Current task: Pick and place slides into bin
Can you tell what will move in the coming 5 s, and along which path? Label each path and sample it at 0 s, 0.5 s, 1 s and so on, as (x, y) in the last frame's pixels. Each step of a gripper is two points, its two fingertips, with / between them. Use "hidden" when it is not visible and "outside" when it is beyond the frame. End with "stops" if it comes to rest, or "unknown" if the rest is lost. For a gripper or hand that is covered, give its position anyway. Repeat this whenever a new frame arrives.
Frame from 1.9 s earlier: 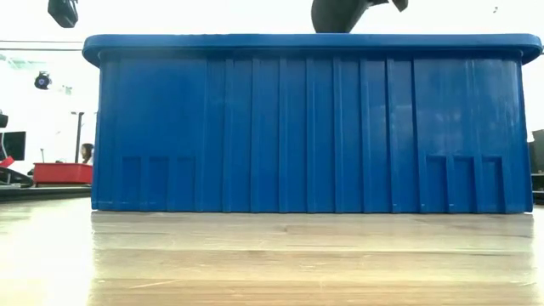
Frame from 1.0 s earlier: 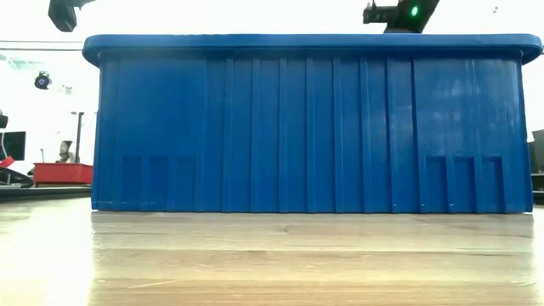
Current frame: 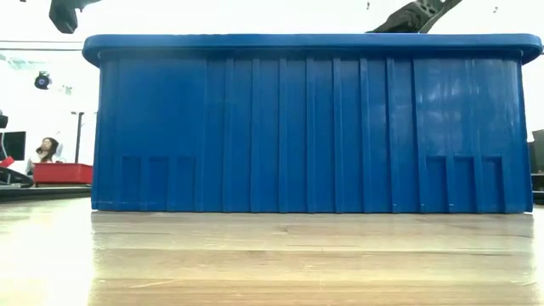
right gripper: (350, 123)/(358, 123) (350, 135)/(358, 135) (350, 146)/(358, 146) (337, 144)/(357, 145) (321, 139)/(361, 143) (320, 133)/(360, 138) (313, 92)/(348, 99) (329, 60)/(355, 70) (345, 28)/(363, 41) (374, 12)/(399, 24) outside

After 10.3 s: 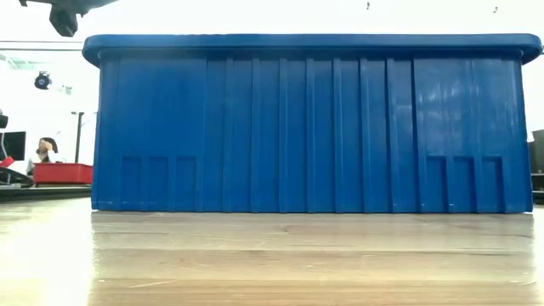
black slide sandal: hidden hidden hidden (390, 7) (390, 22) hidden hidden hidden hidden hidden hidden
right gripper: outside outside outside outside (388, 19)/(396, 19) (378, 41)/(387, 41) (362, 75)/(370, 75) (342, 95)/(349, 95) (321, 115)/(329, 115) (304, 115)/(317, 116) (290, 100)/(310, 105)

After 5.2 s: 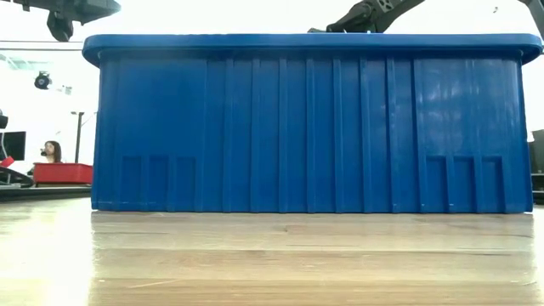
right gripper: (285, 94)/(308, 100) (283, 94)/(315, 102) (280, 83)/(310, 90) (276, 70)/(303, 76) (277, 45)/(296, 53) (329, 24)/(339, 28) (396, 19)/(403, 19) (434, 32)/(443, 34) (455, 37)/(464, 41) (462, 1)/(466, 6) (441, 8)/(445, 6)

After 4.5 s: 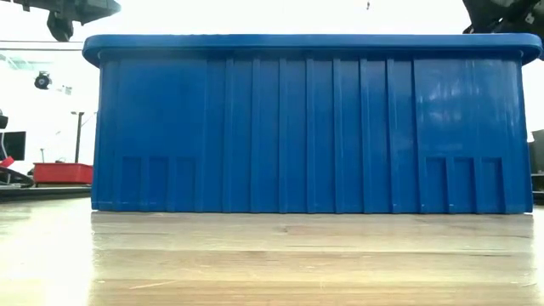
left gripper: (62, 40)/(69, 41) (63, 40)/(70, 41) (80, 46)/(87, 44) (123, 36)/(125, 38) (135, 42)/(135, 45) stops
right gripper: (462, 1)/(466, 6) (441, 8)/(445, 6) (438, 13)/(442, 10) (436, 16)/(440, 12) (433, 24)/(437, 20) (432, 27)/(436, 22) (432, 25)/(436, 20) stops

